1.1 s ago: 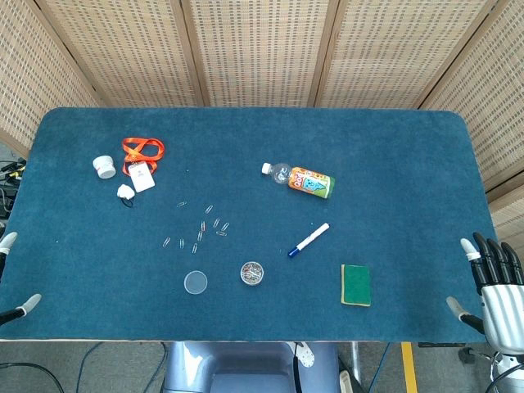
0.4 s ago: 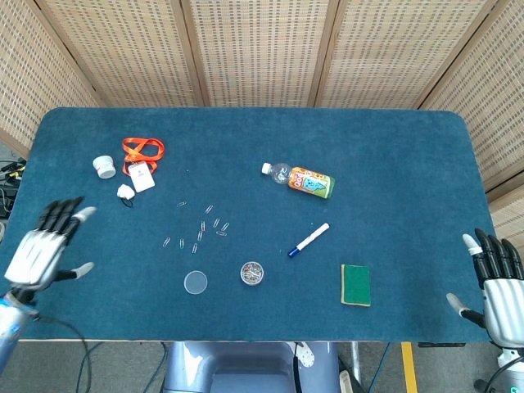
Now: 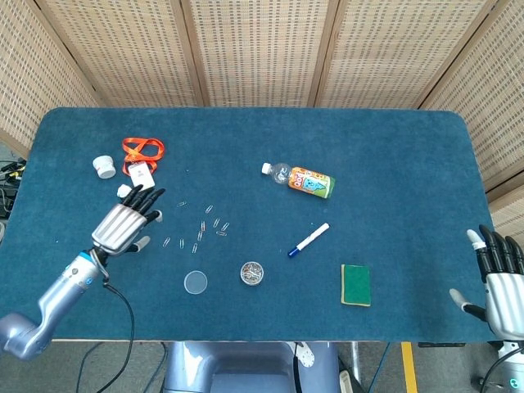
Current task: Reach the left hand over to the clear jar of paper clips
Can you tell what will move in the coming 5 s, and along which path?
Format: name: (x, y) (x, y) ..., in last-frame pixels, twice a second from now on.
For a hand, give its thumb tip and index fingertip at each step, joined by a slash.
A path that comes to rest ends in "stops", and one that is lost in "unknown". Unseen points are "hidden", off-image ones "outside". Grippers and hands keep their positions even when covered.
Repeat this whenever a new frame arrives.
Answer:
small metal paper clip: (182, 243) (182, 243) (182, 243) hidden hidden hidden hidden hidden hidden hidden (251, 273)
left robot hand: (148, 238)/(160, 219) (176, 239)/(183, 235) (180, 242)/(187, 238) (182, 243)/(189, 240) (181, 241)/(187, 239) (181, 236)/(189, 232) (222, 253)/(230, 250) (249, 266)/(256, 264) (252, 270)/(271, 260) (201, 263)/(221, 230) (132, 254)/(142, 198)
right robot hand: (451, 291)/(469, 231) (452, 289)/(470, 229) (452, 288)/(469, 229) (454, 288)/(472, 229) (455, 289)/(474, 229) (455, 289)/(475, 229) (458, 289)/(478, 229) (462, 289)/(486, 229) stops

